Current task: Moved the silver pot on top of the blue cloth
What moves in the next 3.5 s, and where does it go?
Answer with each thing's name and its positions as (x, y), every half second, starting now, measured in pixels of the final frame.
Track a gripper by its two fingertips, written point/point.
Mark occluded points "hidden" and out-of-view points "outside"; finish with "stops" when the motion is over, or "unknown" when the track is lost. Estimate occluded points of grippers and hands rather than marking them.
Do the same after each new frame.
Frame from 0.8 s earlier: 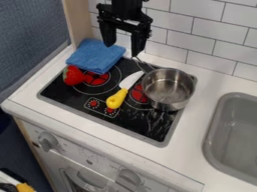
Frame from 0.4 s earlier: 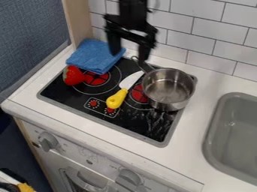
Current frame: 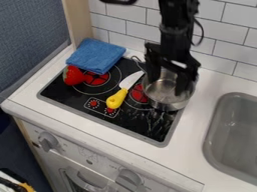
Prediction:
silver pot: (168, 89) (168, 89) (161, 82) (144, 63) (128, 44) (95, 44) (93, 45) (99, 52)
black robot gripper: (153, 83)/(179, 96) (167, 97)/(183, 107) (171, 96)/(180, 103) (160, 74)/(167, 79) (149, 52)/(153, 55) (117, 48)/(122, 50) (113, 49)/(119, 50) (114, 55)/(125, 56)

